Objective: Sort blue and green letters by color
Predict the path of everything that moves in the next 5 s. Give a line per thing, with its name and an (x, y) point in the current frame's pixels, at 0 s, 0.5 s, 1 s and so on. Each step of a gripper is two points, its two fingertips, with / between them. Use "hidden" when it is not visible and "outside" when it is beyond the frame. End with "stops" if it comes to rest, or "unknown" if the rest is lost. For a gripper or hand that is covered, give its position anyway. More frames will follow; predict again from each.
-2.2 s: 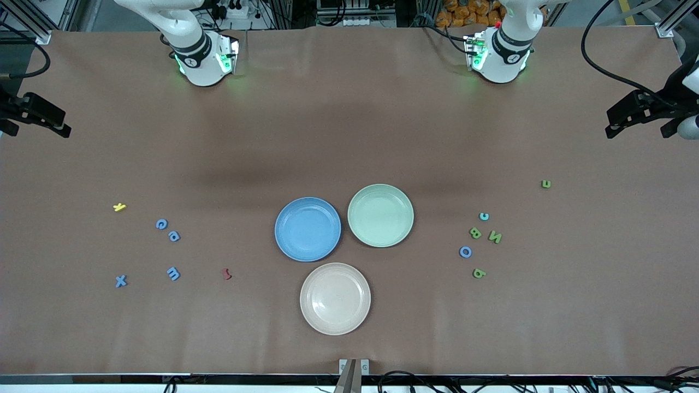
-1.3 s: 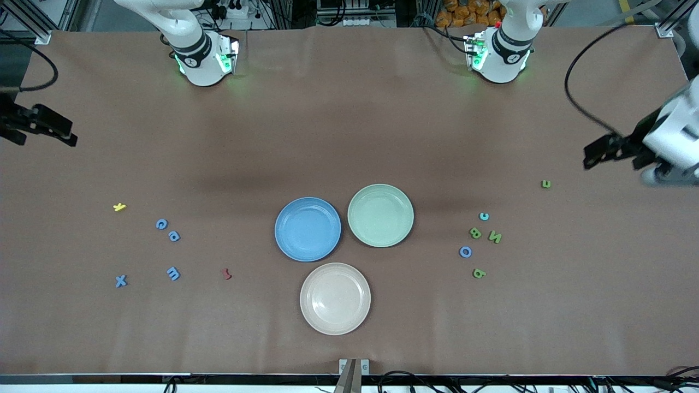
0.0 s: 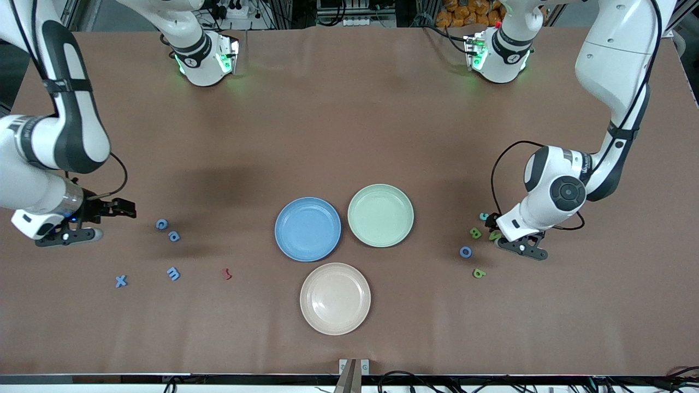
blue letter e: (162, 224) (162, 224) (162, 224) (162, 224) (162, 224) hidden hidden hidden hidden (291, 221) (291, 221)
green letter N: (495, 237) (495, 237) hidden hidden hidden hidden hidden (386, 212) stops
robot's left gripper: (492, 230)/(519, 238) (490, 231)/(513, 238) (490, 231)/(510, 237) (494, 235)/(504, 238) (479, 232)/(490, 234) (414, 209)/(425, 211) (380, 202)/(394, 203) (398, 217)/(428, 221) (456, 228)/(485, 239) (460, 219)/(486, 233) (467, 220)/(489, 233)
robot's right gripper: (101, 219)/(133, 214) (127, 217)/(157, 212) (138, 222)/(166, 218) (144, 223)/(171, 220) (149, 224)/(171, 222) (154, 227)/(164, 226) (158, 233)/(169, 232) (209, 230)/(219, 230) (267, 212)/(277, 215) (279, 207)/(294, 213) (261, 211)/(288, 222)

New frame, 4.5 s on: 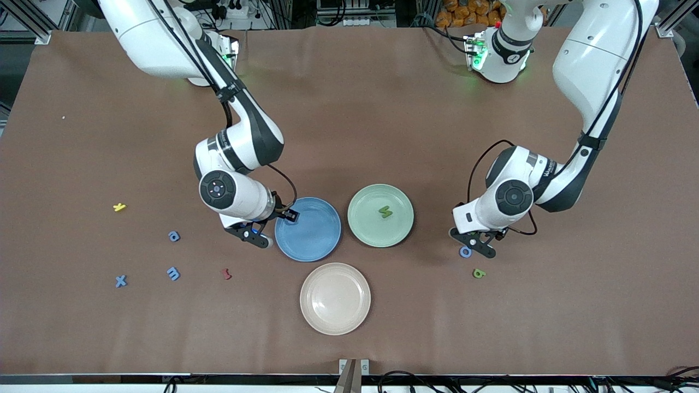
robot's left gripper: (461, 219)/(486, 233) (466, 220)/(488, 233) (464, 222)/(483, 233) (462, 224)/(480, 235) (467, 229)/(477, 235) (464, 232)/(474, 238) (418, 226)/(429, 231) (383, 212)/(398, 219) (413, 228)/(442, 239) (463, 248)/(491, 263) (467, 264)/(491, 276)
robot's right gripper: (277, 207)/(294, 214) (256, 214)/(283, 224) (190, 238)/(219, 240) (165, 247)/(193, 238) (164, 248)/(189, 232) (163, 246)/(187, 228) (162, 243)/(185, 226) (168, 240)/(179, 233) (172, 241)/(179, 236) (207, 240)/(214, 235) (253, 225)/(261, 223)

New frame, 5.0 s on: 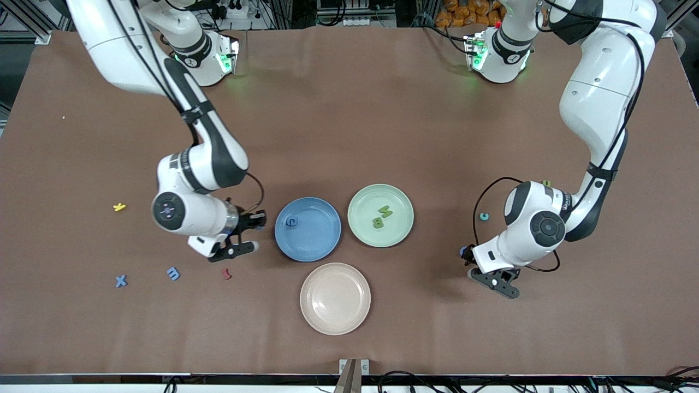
robot's left gripper: (467, 264)/(492, 276) (471, 269)/(493, 279) (470, 269)/(489, 278) (473, 271)/(484, 276) (441, 255)/(452, 260) (410, 240)/(421, 242) (380, 217)/(395, 218) (408, 217)/(439, 218) (471, 213)/(505, 217) (498, 199)/(530, 203) (521, 195)/(550, 199)
robot's right gripper: (255, 225)/(263, 222) (290, 211)/(299, 210) (273, 215)/(301, 212) (217, 244)/(244, 235) (177, 267)/(205, 251) (155, 286)/(182, 268) (152, 286)/(178, 268) (156, 285)/(182, 267) (160, 283)/(184, 265) (170, 278)/(178, 271) (206, 267)/(213, 262)

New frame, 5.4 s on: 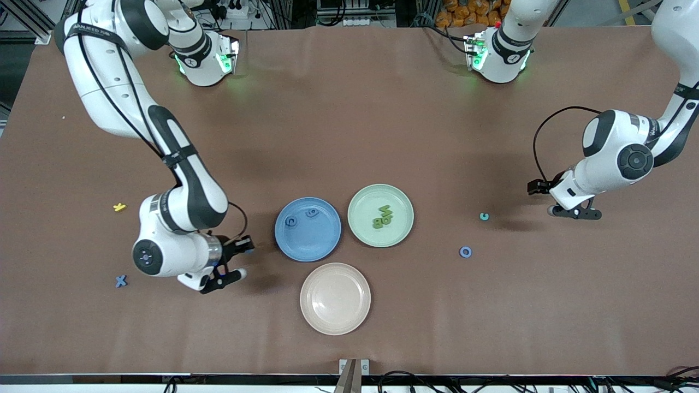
blue letter x: (121, 281) (121, 281) (121, 281) (121, 281) hidden hidden (121, 281) (121, 281) (124, 281) (129, 281) (167, 273)
robot's left gripper: (531, 193)/(556, 195) (545, 190)/(567, 192) (541, 186)/(560, 188) (541, 184)/(557, 186) (544, 184)/(553, 185) (546, 194)/(553, 195) (508, 210)/(517, 211) (448, 204)/(456, 204) (394, 195)/(401, 193) (375, 203)/(394, 197) (373, 215)/(403, 207)
robot's right gripper: (245, 248)/(252, 245) (294, 225)/(302, 225) (279, 232)/(305, 231) (223, 251)/(249, 250) (160, 264)/(188, 257) (115, 275)/(146, 267) (117, 282)/(146, 273) (113, 282)/(142, 274) (117, 282)/(139, 275) (124, 281)/(132, 278) (159, 275)/(167, 273)

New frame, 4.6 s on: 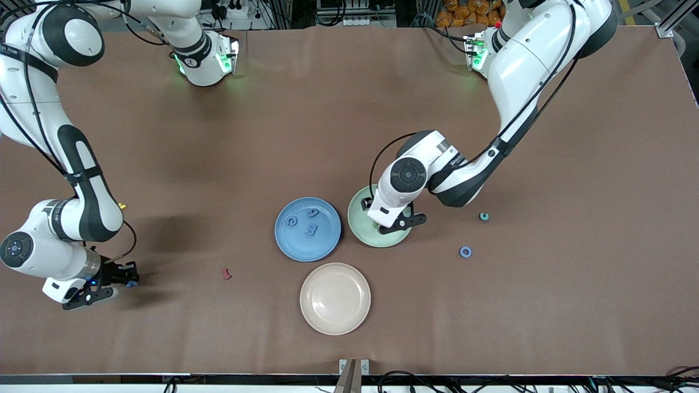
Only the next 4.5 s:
blue letter x: (130, 281) (181, 270) (247, 248) (293, 232) stops
robot's left gripper: (372, 206)/(396, 199) (376, 216)/(408, 208) (406, 223)/(442, 214) (439, 213)/(480, 206) (520, 203)/(566, 205) (590, 182)/(638, 191) (602, 162)/(649, 167) (607, 159)/(654, 163) (607, 159)/(654, 163) (615, 156)/(663, 156)
robot's right gripper: (128, 281)/(136, 278) (176, 271)/(184, 269) (243, 243)/(251, 244) (297, 220)/(305, 223) (279, 221)/(304, 233) (247, 233)/(273, 240) (198, 234)/(229, 234) (155, 218)/(189, 214) (117, 189)/(155, 182) (61, 158)/(105, 153)

